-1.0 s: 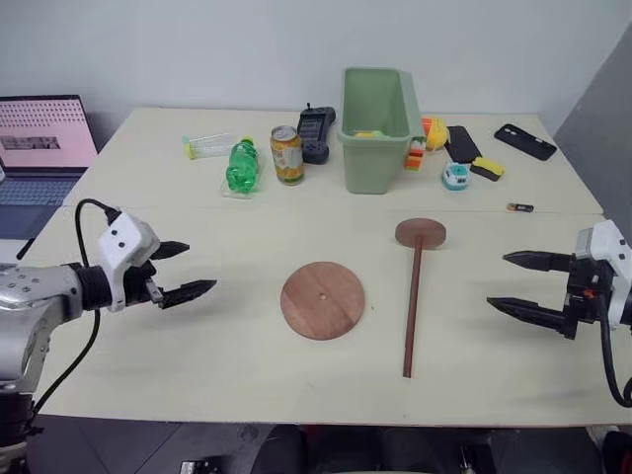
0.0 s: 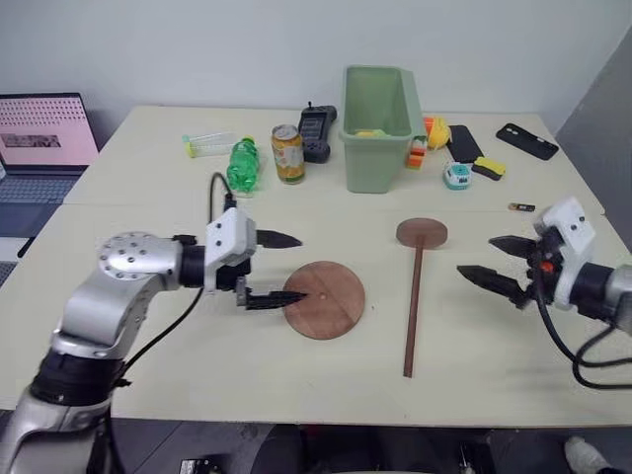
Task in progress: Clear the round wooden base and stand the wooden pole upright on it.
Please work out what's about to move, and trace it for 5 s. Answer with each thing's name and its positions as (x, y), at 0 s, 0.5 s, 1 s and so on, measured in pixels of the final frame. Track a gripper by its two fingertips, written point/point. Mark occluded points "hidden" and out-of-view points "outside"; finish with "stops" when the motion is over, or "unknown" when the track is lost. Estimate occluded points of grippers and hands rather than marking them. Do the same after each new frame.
wooden pole with round top: (416, 284) (416, 284) (416, 284) (416, 283) (389, 219) (353, 212) (317, 205) (302, 207) (303, 212) (305, 216) (307, 216)
left gripper: (302, 243)/(308, 294) (346, 260)/(341, 316) (342, 268)/(337, 322) (339, 271)/(336, 326) (300, 251)/(302, 302) (284, 258)/(289, 309) (268, 266)/(276, 316) (260, 271)/(270, 320) (259, 274)/(268, 323) stops
right gripper: (488, 241)/(456, 268) (442, 249)/(411, 258) (416, 254)/(391, 261) (406, 257)/(400, 262) (377, 196)/(373, 199) (340, 200)/(336, 204) (303, 205)/(298, 210) (288, 211)/(283, 217) (289, 216)/(284, 222) (291, 222)/(287, 228) (294, 222)/(290, 228)

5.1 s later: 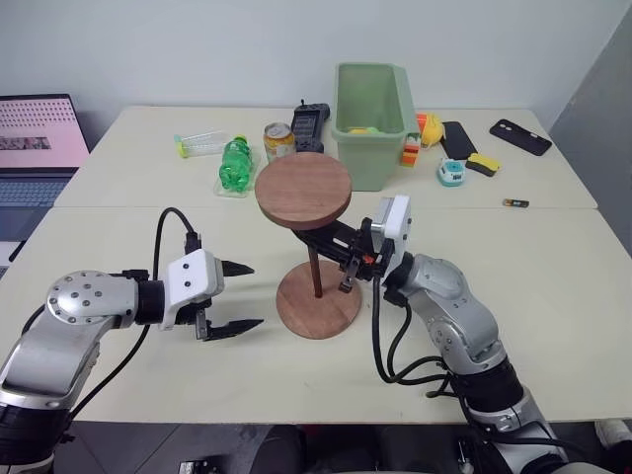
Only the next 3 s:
left gripper: (255, 271)/(264, 320) (255, 271)/(264, 320) (255, 273)/(264, 322) (255, 274)/(264, 323) (255, 273)/(265, 321) (254, 267)/(265, 315) (248, 261)/(263, 307)
right gripper: (294, 221)/(290, 227) (295, 233)/(291, 239) (295, 234)/(291, 240) (297, 235)/(293, 241) (305, 247)/(296, 263) (339, 267)/(326, 300) (371, 272)/(363, 307)

